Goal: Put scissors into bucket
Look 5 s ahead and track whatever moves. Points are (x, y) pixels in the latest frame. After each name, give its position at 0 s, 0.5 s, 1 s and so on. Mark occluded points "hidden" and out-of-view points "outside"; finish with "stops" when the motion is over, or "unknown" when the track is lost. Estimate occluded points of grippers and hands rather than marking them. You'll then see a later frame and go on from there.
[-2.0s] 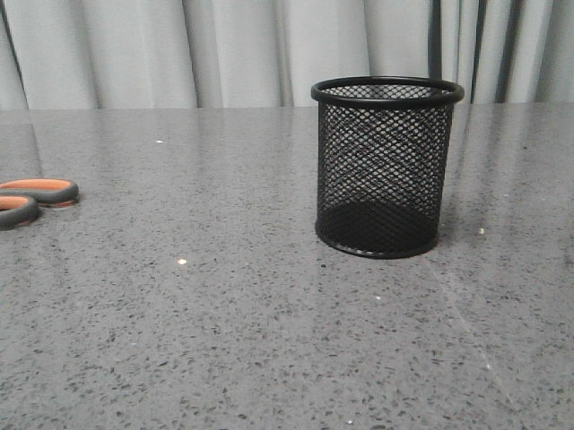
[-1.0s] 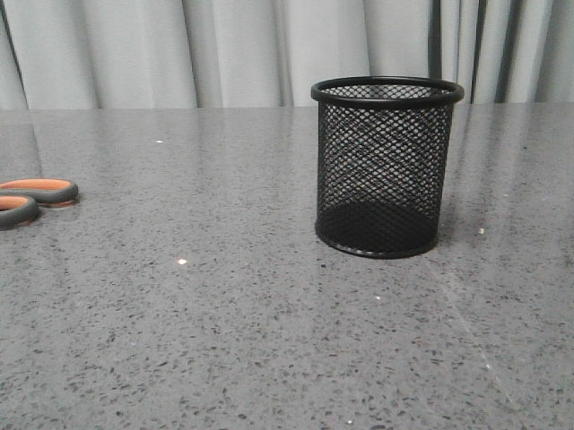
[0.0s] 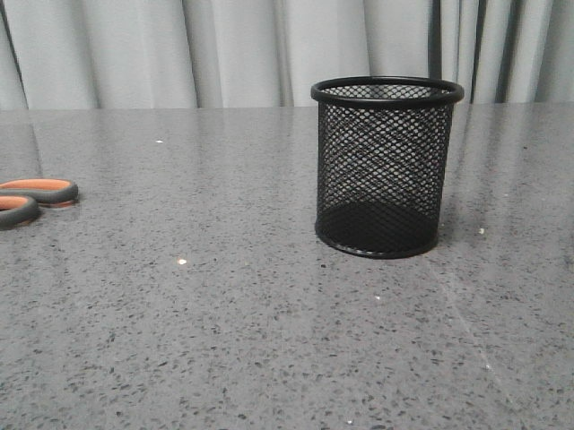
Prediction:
grey and orange scissors: (27, 201) (27, 201) (27, 201) (27, 201) (27, 201) (27, 201) (27, 201) (27, 201) (27, 201) (28, 201) (34, 177)

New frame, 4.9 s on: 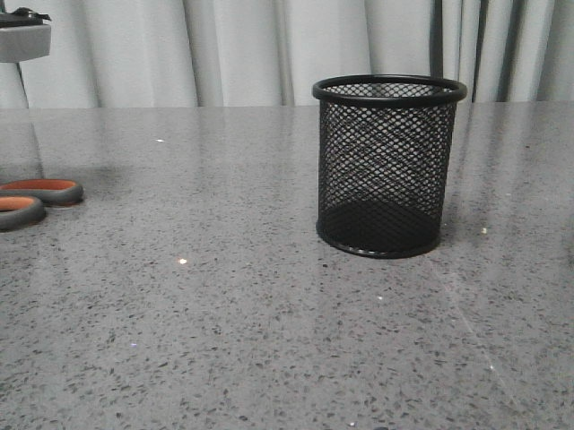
grey and orange scissors: (31, 202) (44, 79) hidden hidden hidden hidden hidden hidden (404, 13) (420, 34) (434, 52)

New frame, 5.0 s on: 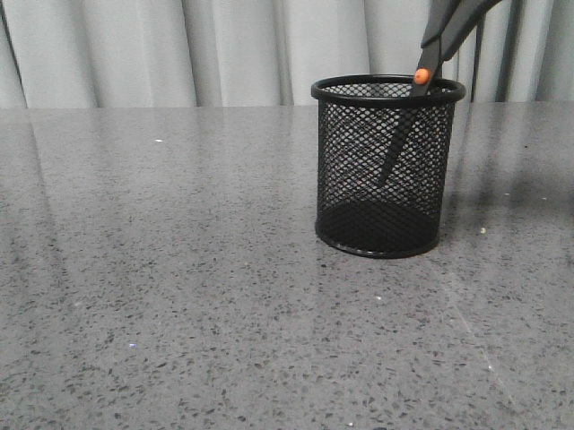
grey and orange scissors: (434, 52) (442, 77) stops

